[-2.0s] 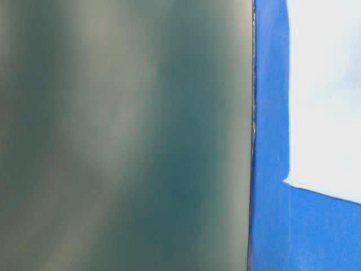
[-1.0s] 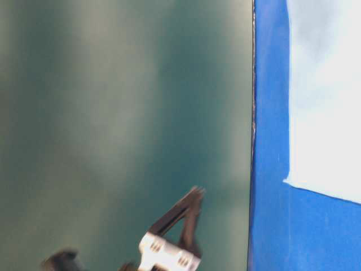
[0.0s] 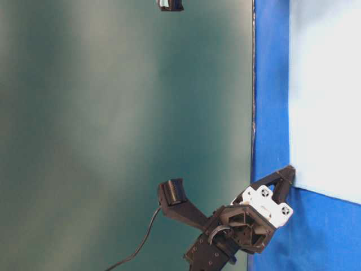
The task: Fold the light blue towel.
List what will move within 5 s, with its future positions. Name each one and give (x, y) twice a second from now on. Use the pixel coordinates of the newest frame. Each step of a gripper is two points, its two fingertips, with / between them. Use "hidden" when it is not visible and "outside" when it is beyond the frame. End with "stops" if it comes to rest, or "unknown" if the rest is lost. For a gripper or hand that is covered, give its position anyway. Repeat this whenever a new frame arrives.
light blue towel: (326, 96) (320, 96) (315, 95) (325, 96) (342, 93) (348, 100) stops
left gripper: (290, 165)/(294, 169) (278, 165)/(282, 169) (267, 165)/(271, 168) (298, 169)/(304, 173) (359, 178)/(360, 183) (357, 201)/(360, 209) (359, 195)/(360, 220) (333, 181)/(351, 198) (316, 170)/(346, 180) (331, 171)/(358, 178) (347, 173)/(357, 178)

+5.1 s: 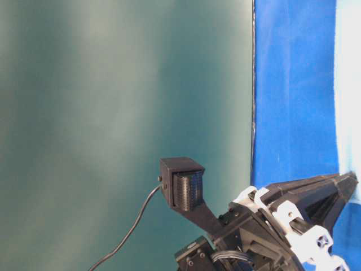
light blue towel: (349, 98) (327, 106) (301, 89) (275, 72) (263, 50) (272, 23) hidden hidden hidden (319, 62) (326, 72)
left gripper: (351, 174)/(356, 178) (295, 176)/(299, 180) (251, 145)/(256, 149) (206, 113)/(213, 118) (183, 71)/(190, 75) (193, 12)/(200, 13) outside outside outside (351, 30)/(359, 35) (330, 49)/(359, 44)
right gripper: outside outside outside outside outside (179, 41)/(182, 38) outside outside outside (237, 104)/(240, 101) (242, 104)/(248, 99)

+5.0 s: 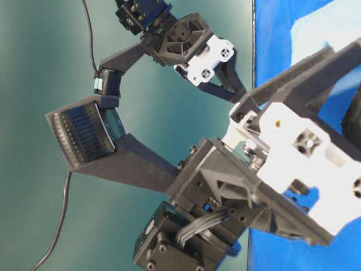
light blue towel: (326, 72) (326, 74) (326, 75) (326, 75) (326, 75) (326, 75) (326, 76) (322, 77) (318, 77) (313, 76) (317, 71)
left gripper: (331, 49)/(360, 44) (220, 94)/(239, 102) (181, 143)/(195, 150) (169, 170)/(179, 175) (192, 144)/(201, 148) (249, 116)/(254, 118) (289, 118)/(294, 121) (280, 119)/(285, 122) (272, 119)/(277, 123) (264, 119)/(270, 122) (280, 116)/(287, 121)
right gripper: (242, 104)/(248, 99) (210, 68)/(222, 65) outside outside outside (268, 24)/(272, 21) (296, 44)/(300, 40) (288, 43)/(292, 39) (280, 42)/(284, 38) (271, 37)/(274, 33) (261, 25)/(265, 21)

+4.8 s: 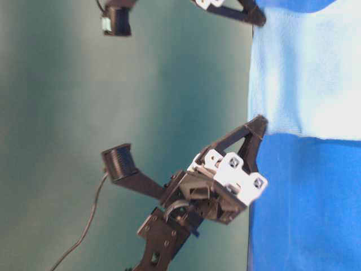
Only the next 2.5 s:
light blue towel: (309, 72) (329, 69) (344, 68) stops
left gripper: (260, 116)/(266, 120) (312, 116)/(321, 121) (344, 128)/(360, 126) (359, 137)/(360, 160) (307, 135)/(329, 151) (209, 184)/(229, 208)

